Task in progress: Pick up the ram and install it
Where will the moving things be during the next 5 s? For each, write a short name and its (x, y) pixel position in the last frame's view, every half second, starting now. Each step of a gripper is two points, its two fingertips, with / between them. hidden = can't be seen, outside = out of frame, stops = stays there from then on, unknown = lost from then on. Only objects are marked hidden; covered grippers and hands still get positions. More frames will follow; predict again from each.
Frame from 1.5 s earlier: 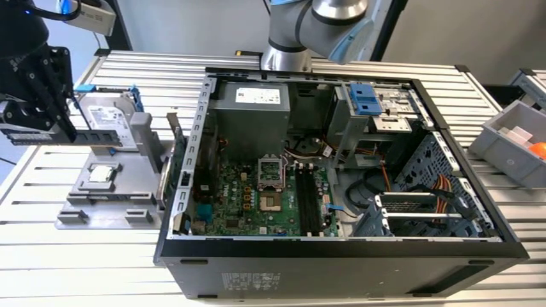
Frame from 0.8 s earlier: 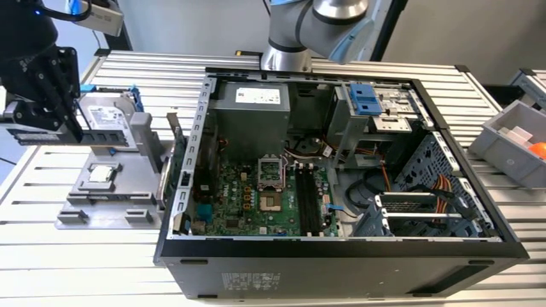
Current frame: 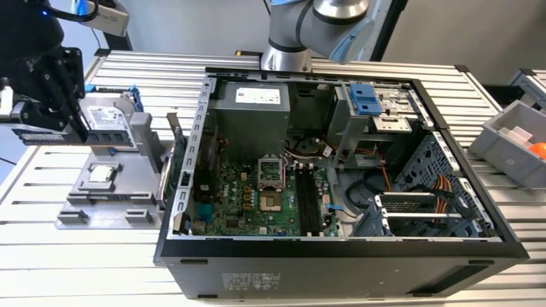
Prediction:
blue RAM stick: (73, 137) (77, 137) (80, 137) (84, 137) (87, 137) (94, 137) (101, 137) (107, 137) (114, 137) (122, 137) (129, 137)
gripper: (79, 138)/(79, 138) (79, 138)/(79, 138) (81, 138)/(81, 138) (86, 138)/(86, 138) (93, 138)/(93, 138) (100, 138)/(100, 138) (107, 139)/(107, 139) (114, 139)/(114, 139) (121, 139)/(121, 139) (128, 139)/(128, 139) (136, 139)/(136, 139)

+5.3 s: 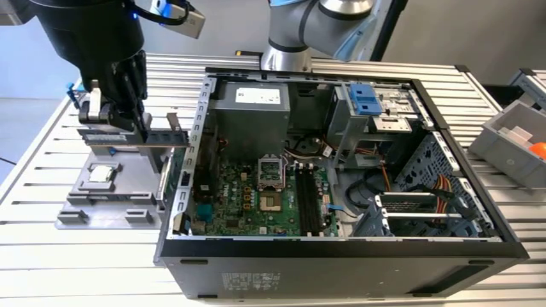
blue RAM stick: (133, 137) (139, 137) (145, 137) (151, 137) (158, 136) (165, 136) (172, 136) (179, 136) (185, 136) (192, 136) (199, 136)
gripper: (140, 139)/(140, 139) (145, 139)/(145, 139) (151, 138)/(151, 138) (159, 138)/(159, 138) (166, 138)/(166, 138) (172, 138)/(172, 138) (179, 138)/(179, 138) (185, 137)/(185, 137) (192, 137)/(192, 137) (199, 137)/(199, 137) (206, 137)/(206, 137)

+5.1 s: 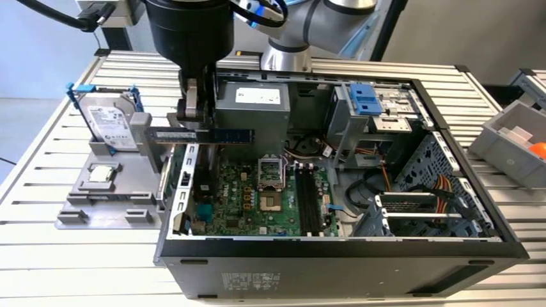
blue RAM stick: (200, 136) (208, 134) (215, 133) (222, 132) (228, 131) (234, 130) (242, 128) (248, 128) (258, 127) (266, 127) (274, 127)
gripper: (207, 137)/(207, 137) (213, 136)/(213, 136) (220, 135)/(220, 135) (226, 134)/(226, 134) (232, 132)/(232, 132) (239, 131)/(239, 131) (246, 130)/(246, 130) (254, 130)/(254, 130) (262, 129)/(262, 129) (267, 129)/(267, 129) (276, 129)/(276, 129)

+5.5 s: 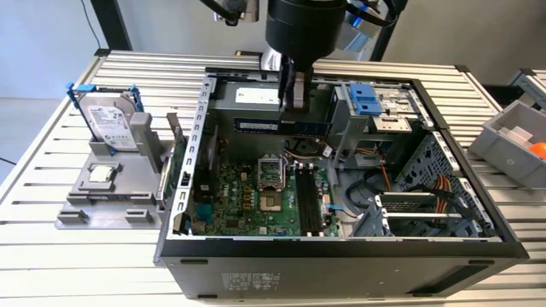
blue RAM stick: (282, 127) (291, 127) (298, 127) (305, 127) (312, 126) (320, 126) (328, 125) (336, 125) (343, 125) (349, 125) (349, 125)
gripper: (285, 129)/(285, 129) (294, 129)/(294, 129) (301, 129)/(301, 129) (308, 129)/(308, 129) (315, 128)/(315, 128) (322, 127)/(322, 127) (330, 127)/(330, 127) (338, 127)/(338, 127) (347, 127)/(347, 127) stops

